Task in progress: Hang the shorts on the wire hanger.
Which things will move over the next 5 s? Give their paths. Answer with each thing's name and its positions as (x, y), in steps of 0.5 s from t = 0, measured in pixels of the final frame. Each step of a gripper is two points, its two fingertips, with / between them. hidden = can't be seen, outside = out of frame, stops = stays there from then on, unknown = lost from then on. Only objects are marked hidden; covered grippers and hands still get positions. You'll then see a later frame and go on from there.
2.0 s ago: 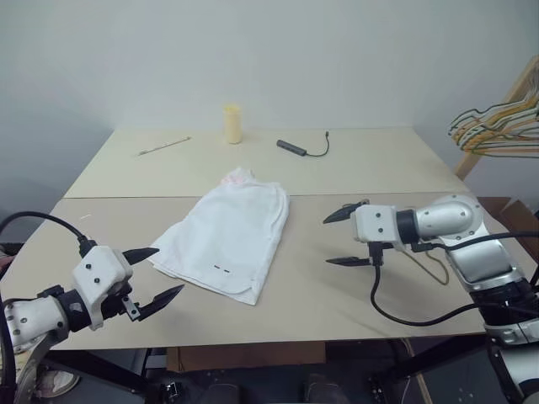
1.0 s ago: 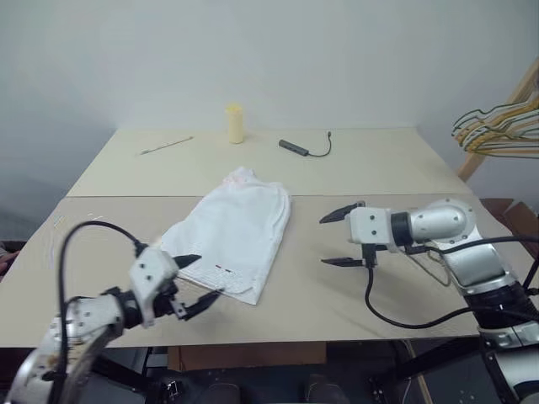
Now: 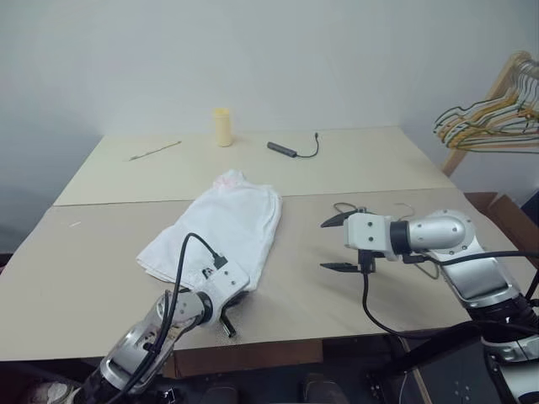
white shorts: (219, 237) (207, 254) (202, 259) (197, 264) (215, 255) (236, 244) (235, 210) (205, 91) (224, 203) (228, 255) (225, 273)
green wire hanger: (395, 232) (393, 232) (395, 233) (398, 233) (384, 227) (368, 220) (369, 221) (367, 217) (361, 218) (368, 221) (371, 222)
left gripper: (246, 289)/(249, 292) (201, 319)/(204, 325) (181, 326)/(184, 332) (162, 332)/(164, 338) (163, 304)/(164, 309) (166, 269)/(166, 272) (176, 182)/(178, 186) (66, 32)/(70, 36) (121, 233)/(122, 236) (144, 333)/(145, 339) (147, 354)/(149, 366)
right gripper: (320, 226)/(319, 264) (303, 218)/(304, 252) (286, 226)/(288, 245) (268, 234)/(271, 238) (289, 248)/(291, 252) (313, 263)/(313, 266) (293, 169)/(293, 173) (321, 29)/(323, 32) (307, 201)/(309, 205) (309, 271)/(311, 275) (319, 285)/(320, 290)

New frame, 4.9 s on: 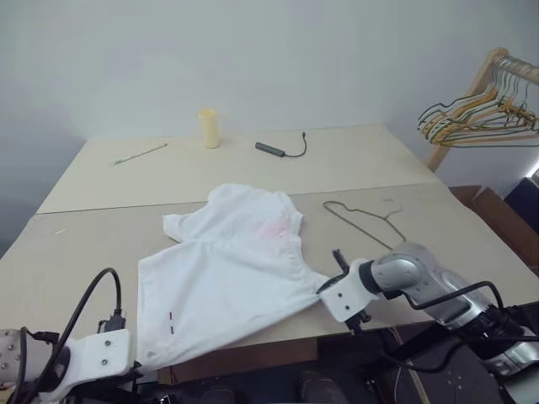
white shorts: (225, 272) (225, 275) (226, 279) (220, 283) (216, 284) (212, 286) (214, 285) stops
green wire hanger: (371, 222) (370, 222) (368, 221) (360, 217) (351, 212) (343, 206) (292, 168) (242, 133) (234, 137) (222, 146) (171, 129)
left gripper: (141, 364)/(143, 373) (167, 316)/(171, 341) (193, 269)/(199, 309) (210, 247)/(218, 291) (210, 233)/(225, 270) (210, 219)/(231, 249) (226, 182)/(238, 199) (235, 144)/(237, 149) (222, 138)/(224, 143) (212, 144)/(214, 148) (151, 127)/(154, 132)
right gripper: (316, 291)/(318, 295) (334, 260)/(329, 271) (352, 229)/(339, 248) (362, 220)/(348, 237) (359, 221)/(350, 234) (355, 222)/(351, 230) (311, 207)/(310, 212) (267, 194)/(266, 197) (262, 199)/(261, 202) (268, 205)/(262, 218) (281, 225)/(278, 242)

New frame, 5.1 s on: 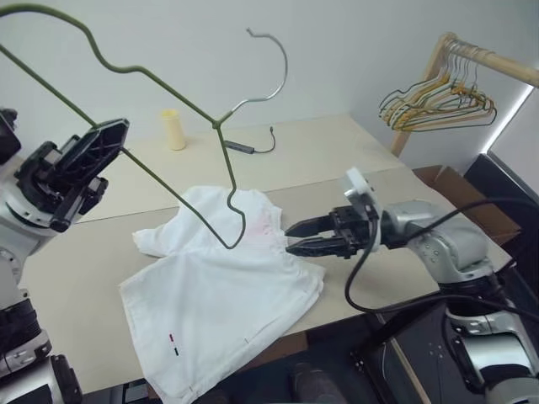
green wire hanger: (152, 120) (161, 119) (171, 119) (174, 117) (204, 134) (300, 190) (347, 241) (344, 239) (335, 241) (338, 238) (340, 240)
left gripper: (125, 119)/(129, 124) (135, 117)/(138, 122) (146, 116)/(149, 121) (151, 116)/(154, 122) (166, 142)/(169, 157) (205, 233)/(214, 267) (216, 258)/(221, 296) (215, 261)/(219, 300) stops
right gripper: (284, 233)/(285, 249) (261, 226)/(263, 249) (244, 222)/(247, 250) (240, 234)/(238, 244) (257, 243)/(256, 247) (323, 263)/(322, 266) (373, 301)/(372, 304) (367, 291)/(366, 295) (362, 294)/(362, 298) (367, 288)/(367, 291) (369, 288)/(369, 292)

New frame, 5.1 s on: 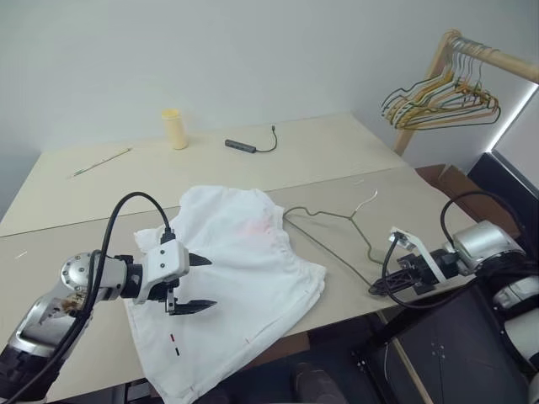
white shorts: (219, 283) (219, 283) (221, 282) (221, 282) (223, 282) (225, 281) (226, 281) (228, 279) (225, 275) (214, 278) (203, 285)
green wire hanger: (340, 240) (329, 246) (339, 237) (340, 240) (335, 242) (326, 240) (313, 234) (301, 226) (290, 213) (270, 214) (250, 222)
left gripper: (212, 263)/(217, 302) (211, 265)/(216, 304) (210, 269)/(215, 309) (210, 269)/(215, 309) (210, 274)/(215, 314) (210, 277)/(215, 317) (209, 279)/(214, 318) (207, 270)/(213, 309) (204, 223)/(216, 262) (166, 144)/(185, 186) (151, 146)/(162, 189)
right gripper: (370, 289)/(369, 292) (362, 295)/(361, 298) (371, 287)/(371, 290) (370, 288)/(369, 291) (366, 289)/(366, 292) (360, 287)/(360, 291) (347, 280)/(347, 283) (334, 270)/(334, 274) (326, 259)/(326, 263) (312, 262)/(311, 265) (298, 265)/(298, 268)

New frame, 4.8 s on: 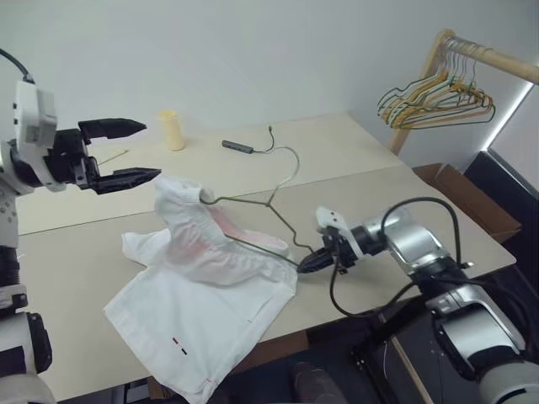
green wire hanger: (250, 221) (249, 222) (248, 231) (248, 230) (250, 230) (252, 237) (246, 240) (244, 241) (241, 241) (239, 234) (237, 208)
left gripper: (147, 126)/(162, 171) (157, 175)/(163, 216) (182, 199)/(179, 239) (182, 215)/(186, 224) (184, 214)/(188, 222) (189, 225)/(193, 234) (200, 229)/(198, 246) (206, 226)/(202, 250) (208, 224)/(206, 248) (200, 221)/(207, 235) (193, 198)/(204, 211)
right gripper: (297, 268)/(297, 271) (300, 261)/(300, 264) (301, 262)/(301, 265) (301, 262)/(301, 265) (301, 261)/(301, 264) (304, 262)/(304, 265) (301, 262)/(301, 266) (300, 263)/(300, 267) (298, 262)/(298, 265) (295, 250)/(294, 256) (290, 236)/(285, 246)

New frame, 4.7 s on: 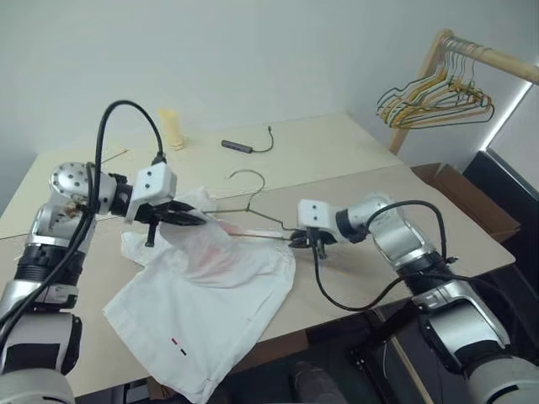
white shorts: (200, 290) (199, 285) (198, 280) (198, 276) (217, 270) (236, 264) (239, 268) (254, 237) (256, 237) (259, 239) (259, 245)
green wire hanger: (238, 221) (236, 200) (233, 178) (231, 162) (227, 172) (224, 181) (222, 196) (229, 178) (231, 178) (233, 178) (235, 184)
left gripper: (196, 209)/(206, 222) (191, 190)/(203, 204) (186, 172)/(200, 186) (182, 158)/(197, 172) (175, 170)/(190, 183) (168, 181)/(184, 194) (168, 192)/(180, 205) (175, 174)/(189, 186) (178, 175)/(193, 187) (179, 175)/(195, 187) (180, 179)/(196, 193)
right gripper: (291, 235)/(288, 245) (290, 236)/(283, 247) (289, 238)/(278, 249) (289, 241)/(274, 250) (299, 223)/(291, 230) (310, 206)/(309, 210) (312, 203)/(312, 206) (301, 164)/(296, 173) (287, 159)/(285, 175) (290, 157)/(282, 190) (300, 175)/(284, 194)

